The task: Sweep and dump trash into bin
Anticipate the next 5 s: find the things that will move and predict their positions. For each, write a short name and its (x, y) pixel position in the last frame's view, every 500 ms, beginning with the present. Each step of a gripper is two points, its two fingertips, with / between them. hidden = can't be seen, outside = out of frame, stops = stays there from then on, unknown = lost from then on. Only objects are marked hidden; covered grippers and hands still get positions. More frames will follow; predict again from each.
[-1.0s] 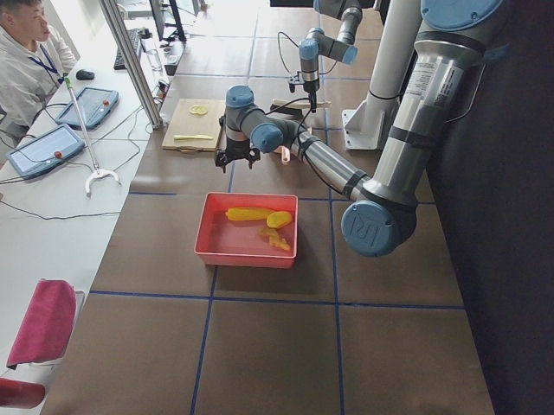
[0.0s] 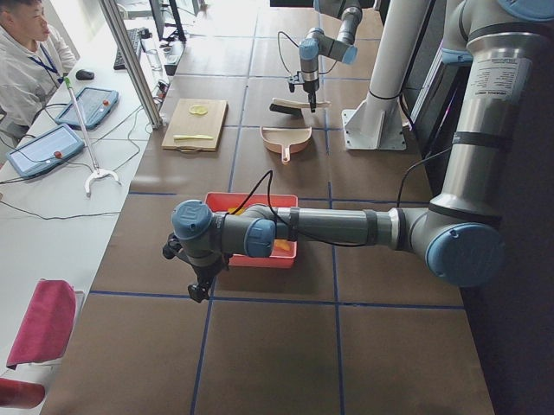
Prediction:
hand brush with black bristles: (295, 106) (295, 106) (295, 106) (295, 106) (292, 103) (286, 90) (279, 71) (277, 53) (285, 37) (289, 35) (292, 35)
robot's left gripper: (207, 295)/(226, 269) (220, 309)/(232, 278) (235, 311)/(243, 278) (256, 314)/(262, 281) (273, 316)/(278, 283) stops
robot's right gripper: (314, 115)/(314, 111) (314, 115)/(314, 111) (314, 115)/(314, 111) (314, 114)/(314, 111) (313, 113)/(312, 110) (304, 101)/(304, 98) (294, 82)/(295, 79) (295, 57)/(294, 54) (305, 42)/(304, 40) (312, 40)/(312, 38) (311, 42)/(310, 40)

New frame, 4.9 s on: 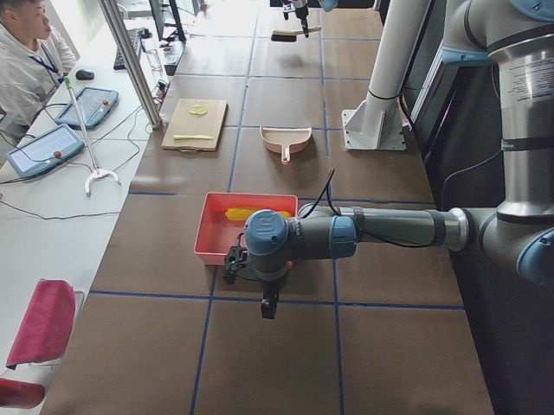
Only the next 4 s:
robot's right gripper: (311, 41)/(311, 39) (309, 45)/(308, 41) (307, 44)/(306, 39) (295, 30)/(295, 23) (292, 7)/outside (299, 5)/outside stops

